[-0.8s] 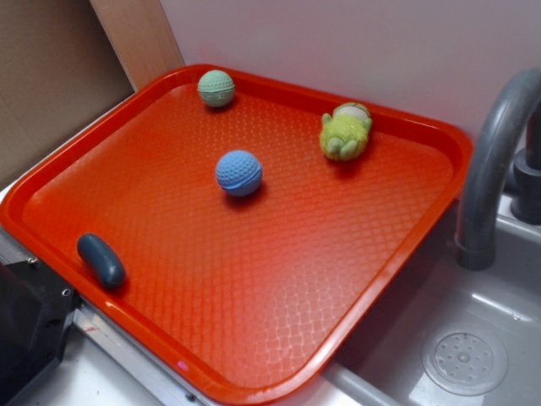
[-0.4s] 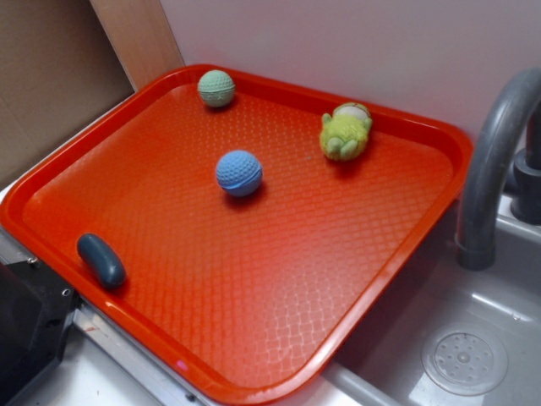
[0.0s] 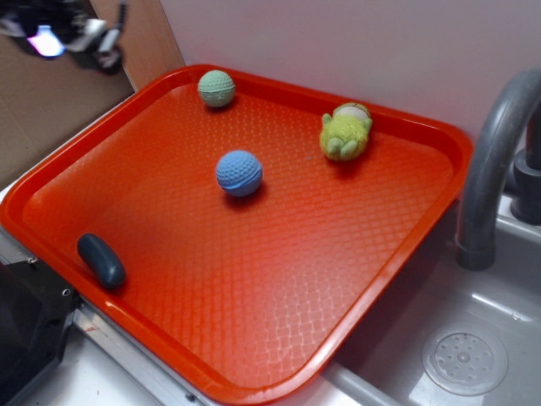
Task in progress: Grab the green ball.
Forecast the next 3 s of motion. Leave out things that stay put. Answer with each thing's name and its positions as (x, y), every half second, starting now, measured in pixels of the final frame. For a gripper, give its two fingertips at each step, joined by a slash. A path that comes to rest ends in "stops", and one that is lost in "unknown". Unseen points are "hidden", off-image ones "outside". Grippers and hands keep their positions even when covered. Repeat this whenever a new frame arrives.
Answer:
green ball: (216, 89) (216, 89) (217, 88) (219, 86) (216, 83) (200, 84) (191, 85)
robot's right gripper: (56, 52)/(105, 64) (150, 68)/(196, 82) (191, 77)/(235, 91) (215, 78)/(256, 93) (225, 69)/(252, 80) (226, 73)/(245, 80) (151, 45)/(172, 49)

